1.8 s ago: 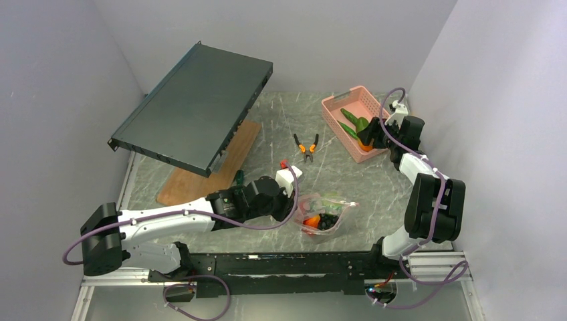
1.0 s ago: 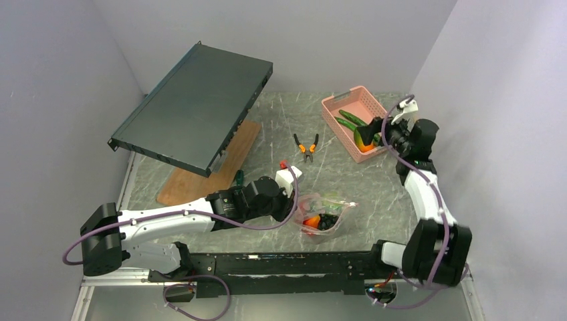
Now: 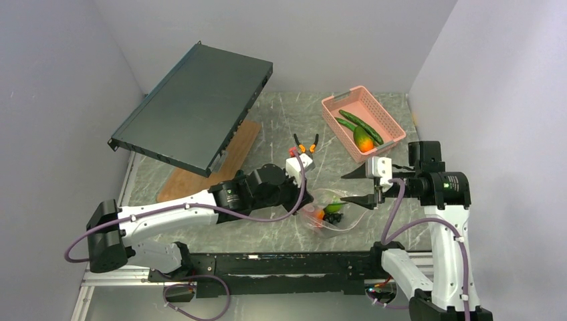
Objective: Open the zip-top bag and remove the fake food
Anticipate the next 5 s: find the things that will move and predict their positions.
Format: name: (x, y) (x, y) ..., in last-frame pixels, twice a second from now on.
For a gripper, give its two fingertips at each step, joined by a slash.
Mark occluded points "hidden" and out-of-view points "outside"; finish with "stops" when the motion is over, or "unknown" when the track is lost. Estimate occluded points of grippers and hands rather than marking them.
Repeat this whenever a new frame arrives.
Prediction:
light green fake vegetable: (334, 205) (336, 206) (336, 205) (336, 204) (333, 201) (329, 196) stops
robot's left gripper: (313, 199)/(313, 199) (321, 200)/(321, 200) (324, 200)/(324, 200) (325, 198)/(325, 198) (327, 198)/(327, 198) (308, 186)/(318, 196) (282, 199)/(290, 206) (294, 215)/(297, 219) (302, 215)/(305, 219) (304, 219)/(307, 222) (306, 220)/(309, 223)
robot's right gripper: (340, 198)/(341, 178) (336, 210)/(335, 204) (329, 211)/(329, 205) (329, 214)/(327, 204) (327, 215)/(327, 211) (325, 207)/(326, 203) (327, 214)/(326, 210) (331, 221)/(329, 218) (338, 211)/(337, 207) (337, 216)/(336, 214) (335, 221)/(333, 218)

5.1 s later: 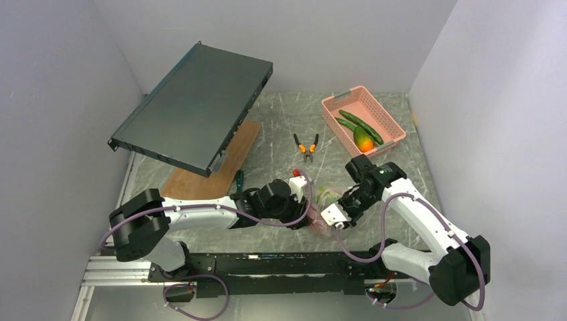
clear zip-top bag: (327, 211) (329, 211) (332, 211) (333, 210) (333, 209) (335, 205) (332, 202) (326, 199) stops
red chili pepper: (316, 219) (317, 221) (317, 223) (319, 223) (321, 222) (322, 218) (319, 211) (318, 204) (325, 201) (337, 194) (344, 195)
small orange-red fake fruit: (322, 223) (321, 225) (321, 228) (322, 228) (323, 226) (325, 221) (322, 216) (318, 212) (315, 210) stops
light green fake vegetable: (326, 196) (326, 195) (326, 193) (327, 191) (325, 189) (322, 185) (315, 185) (310, 184) stops
robot's left gripper: (307, 221)/(310, 223) (308, 221)/(311, 224) (311, 224)/(314, 226) (314, 224)/(316, 226) (317, 223)/(320, 225) (317, 222)/(320, 224) (305, 216)/(312, 222) (283, 206)/(296, 218) (272, 200)/(288, 216) (269, 198)/(287, 215) (275, 197)/(292, 217)
robot's right gripper: (335, 224)/(331, 218) (334, 231)/(325, 220) (332, 234)/(321, 219) (331, 235)/(320, 214) (329, 229)/(322, 211) (329, 222)/(326, 212) (329, 213)/(328, 211) (334, 207)/(334, 205) (344, 204)/(343, 202) (358, 201)/(358, 198) (367, 207)/(367, 204)

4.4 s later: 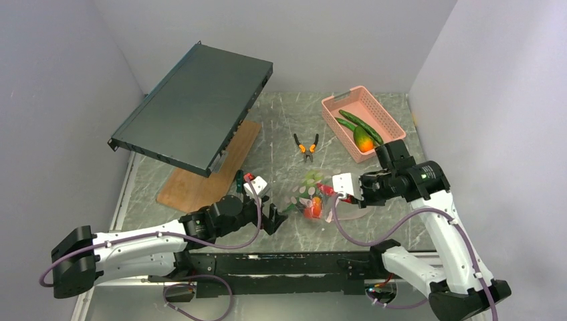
clear zip-top bag: (324, 199) (326, 198) (331, 198) (332, 195) (328, 191) (322, 188) (323, 186) (324, 187) stops
red chili pepper: (336, 194) (343, 195) (351, 196) (350, 196) (349, 195) (346, 192) (345, 188) (347, 171) (359, 142) (367, 134) (367, 128)
long green chili pepper: (299, 202) (300, 202) (301, 200) (302, 199) (300, 198) hidden hidden hidden (305, 185) stops
light green fake vegetable: (312, 182) (313, 181) (313, 181) (313, 181) (312, 178) (310, 173) stops
dark fake grapes: (308, 196) (309, 196) (310, 196) (310, 194) (309, 192) hidden hidden hidden (311, 182) stops
robot's left gripper: (269, 198)/(287, 215) (273, 198)/(290, 217) (305, 205)/(313, 235) (325, 207)/(329, 220) (317, 202)/(317, 202) (302, 187)/(302, 187) (299, 188)/(299, 188) (300, 192)/(300, 192) (300, 196)/(300, 196) (299, 198)/(299, 198) (298, 200)/(298, 200)
robot's right gripper: (356, 200)/(356, 197) (366, 206)/(365, 203) (371, 210)/(372, 207) (371, 212)/(371, 209) (370, 212)/(371, 209) (368, 208)/(368, 205) (366, 205)/(366, 201) (363, 187)/(364, 184) (370, 155)/(372, 153) (375, 145)/(377, 144) (373, 138)/(375, 136)

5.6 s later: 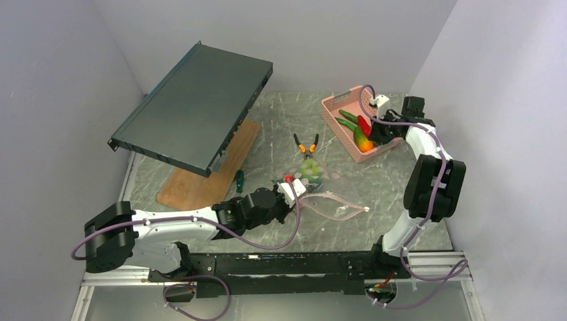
clear zip-top bag: (324, 192) (324, 192) (324, 192) (324, 192) (324, 192) (324, 190) (323, 185) (320, 181) stops
red chili pepper: (365, 127) (349, 129) stops
light green fake vegetable: (310, 168) (310, 168) (310, 168) (310, 168) (310, 168) (309, 168) (308, 167) (305, 166) (300, 166) stops
robot's left gripper: (298, 201)/(298, 201) (298, 201)/(298, 201) (299, 202)/(299, 202) (299, 203)/(299, 203) (301, 204)/(301, 204) (307, 200)/(307, 200) (309, 202)/(309, 202) (317, 201)/(317, 201) (316, 197)/(320, 204) (288, 170)/(307, 187) (291, 164)/(304, 172)
robot's right gripper: (369, 137)/(371, 136) (364, 141)/(371, 136) (364, 138)/(373, 131) (357, 153)/(363, 142) (344, 202)/(346, 190) (339, 215)/(339, 211) (341, 190)/(342, 187) (337, 180)/(340, 175) (337, 172)/(341, 169) stops

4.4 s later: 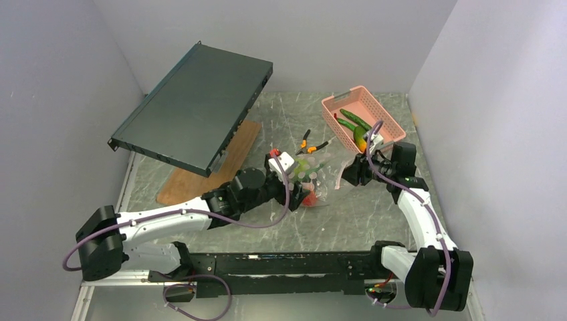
clear zip-top bag: (318, 180) (317, 179) (318, 178) (318, 177) (319, 176) (321, 175) (325, 171) (331, 169) stops
long green chili pepper: (304, 178) (300, 180) (303, 180) (307, 181) (309, 181) (315, 177) (326, 176) (342, 176) (358, 173) (367, 166) (377, 155)
small orange-red fake fruit: (308, 198) (308, 198) (310, 197) (313, 196) (315, 196) (317, 196) (323, 194) (334, 189) stops
dark fake grapes: (304, 184) (302, 185) (301, 187) (301, 188) (300, 190) (303, 189) (308, 186) (315, 185) stops
robot's left gripper: (291, 172)/(310, 191) (291, 163)/(305, 172) (291, 171)/(301, 177) (295, 174)/(304, 179) (296, 176)/(304, 181) (290, 168)/(304, 178) (291, 172)/(304, 185) (293, 179)/(306, 193) (288, 177)/(302, 193) (279, 177)/(295, 193) (270, 176)/(287, 192)
robot's right gripper: (338, 173)/(343, 170) (336, 174)/(340, 172) (325, 174)/(329, 172) (318, 171)/(324, 168) (319, 169)/(320, 168) (325, 165)/(325, 165) (336, 165)/(337, 164) (353, 164)/(354, 163) (374, 160)/(375, 159) (386, 155)/(387, 155) (398, 146)/(399, 145)

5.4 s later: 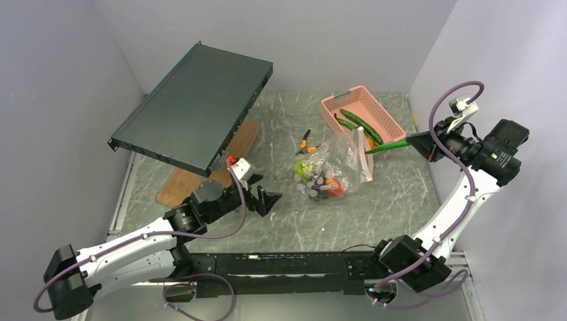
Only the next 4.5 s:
long green chili pepper: (386, 147) (397, 132) (393, 133) (385, 130) (375, 124) (366, 115) (360, 115) (356, 120) stops
robot's left gripper: (263, 177)/(281, 193) (259, 179)/(278, 196) (258, 182)/(276, 198) (257, 183)/(275, 199) (254, 185)/(273, 200) (254, 187)/(272, 201) (255, 190)/(273, 204) (256, 191)/(274, 205) stops
robot's right gripper: (409, 137)/(410, 136) (419, 125)/(420, 124) (413, 128)/(415, 128) (406, 126)/(407, 125) (392, 115)/(393, 115) (377, 110)/(378, 110) (373, 109)/(379, 110) (372, 110)/(384, 111) (370, 114)/(381, 111) (377, 128)/(388, 126)

